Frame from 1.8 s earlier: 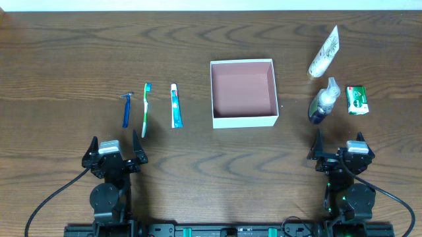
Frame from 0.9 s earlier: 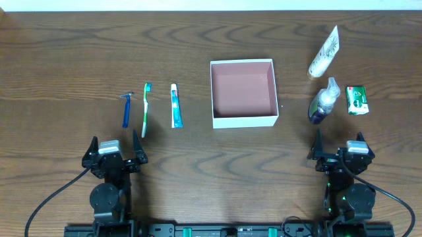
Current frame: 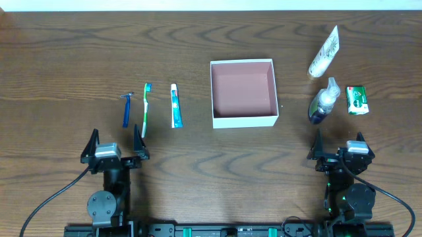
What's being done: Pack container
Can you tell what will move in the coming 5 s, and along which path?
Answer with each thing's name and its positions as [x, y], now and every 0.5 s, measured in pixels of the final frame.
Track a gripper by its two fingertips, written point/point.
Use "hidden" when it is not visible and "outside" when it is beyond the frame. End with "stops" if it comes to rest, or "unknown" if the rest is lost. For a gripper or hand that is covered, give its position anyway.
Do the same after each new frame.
teal toothpaste tube: [176, 106] [176, 106] [176, 106] [176, 106] [176, 106] [176, 106] [176, 106] [176, 106] [173, 105] [197, 57] [220, 67]
robot's left gripper: [97, 129]/[135, 126] [101, 102]/[140, 103] [140, 52]/[172, 50] [142, 78]/[172, 69] [159, 102]/[188, 99] [158, 107]/[186, 105] [159, 105]/[187, 102] [161, 109]/[187, 107] [173, 105]/[174, 105] [193, 43]/[194, 43] [228, 67]/[229, 67]

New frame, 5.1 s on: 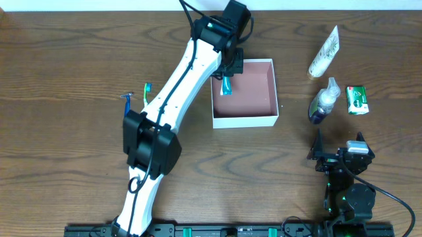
teal toothpaste tube: [226, 74] [227, 87] [226, 93] [223, 97] stops
robot's left gripper: [227, 70]/[227, 70] [227, 89]/[228, 89] [225, 93]/[225, 93] [222, 97]/[223, 97] [220, 98]/[224, 98] [221, 83]/[228, 83] [173, 74]/[187, 71] [138, 99]/[150, 97] [127, 116]/[138, 113] [120, 113]/[132, 111] [121, 114]/[132, 112]

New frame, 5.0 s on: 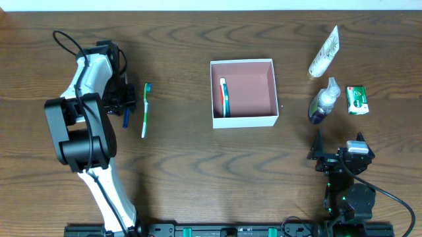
blue razor: [127, 109] [128, 109] [128, 91] [161, 79] [218, 81] [222, 87] [218, 89] [217, 91] [216, 93] stops
robot's left gripper: [120, 114]/[132, 112] [127, 114]/[133, 113] [126, 110]/[127, 110] [202, 52]/[203, 52] [232, 80]/[233, 80] [222, 93]/[223, 93] [217, 92]/[220, 91] [217, 91]/[220, 91] [219, 90]/[223, 90] [168, 54]/[173, 53] [139, 94]/[143, 93]

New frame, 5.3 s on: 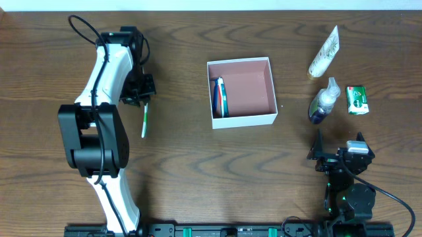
green and white toothbrush: [146, 110] [146, 110] [146, 110] [146, 110] [146, 110] [146, 102] [160, 85] [221, 66] [223, 81] [224, 83] [226, 84]
robot's left gripper: [140, 105]/[144, 104] [145, 114]/[149, 113] [145, 116]/[149, 115] [144, 117]/[148, 117] [144, 120]/[148, 119] [146, 121]/[147, 121] [151, 79]/[152, 79] [224, 71]/[225, 71] [222, 88]/[223, 88] stops

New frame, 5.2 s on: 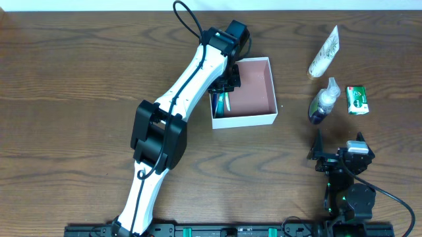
robot's left gripper: [219, 91]/[225, 90] [218, 84]/[223, 83] [217, 64]/[224, 64] [222, 64]/[229, 64] [223, 69]/[229, 69] [222, 70]/[229, 70] [221, 74]/[228, 74] [223, 75]/[224, 75] [222, 69]/[223, 69] [224, 70]/[225, 70] [223, 75]/[224, 75]

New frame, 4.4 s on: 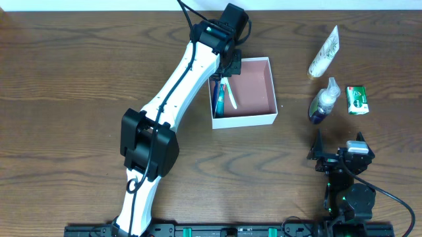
robot's left gripper: [224, 69]/[225, 69] [223, 73]/[224, 73] [225, 80]/[226, 80] [223, 80]/[227, 80] [212, 70]/[219, 70] [177, 46]/[178, 46] [194, 52]/[194, 52] [202, 62]/[202, 62] [203, 60]/[203, 60] [205, 60]/[205, 60] [212, 62]/[212, 62]

